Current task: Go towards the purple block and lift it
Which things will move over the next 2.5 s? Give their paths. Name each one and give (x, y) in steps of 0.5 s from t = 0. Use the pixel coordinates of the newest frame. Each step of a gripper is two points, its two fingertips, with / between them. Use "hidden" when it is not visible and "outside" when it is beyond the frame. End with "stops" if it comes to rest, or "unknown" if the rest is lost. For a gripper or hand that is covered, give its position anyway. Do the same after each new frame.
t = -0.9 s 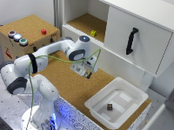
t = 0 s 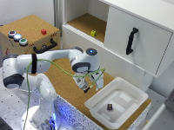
gripper: (97, 86)/(92, 79) (103, 95)/(98, 87) (106, 101)/(101, 92) (108, 105)/(104, 96) (110, 106)/(106, 98) (111, 107)/(108, 99)

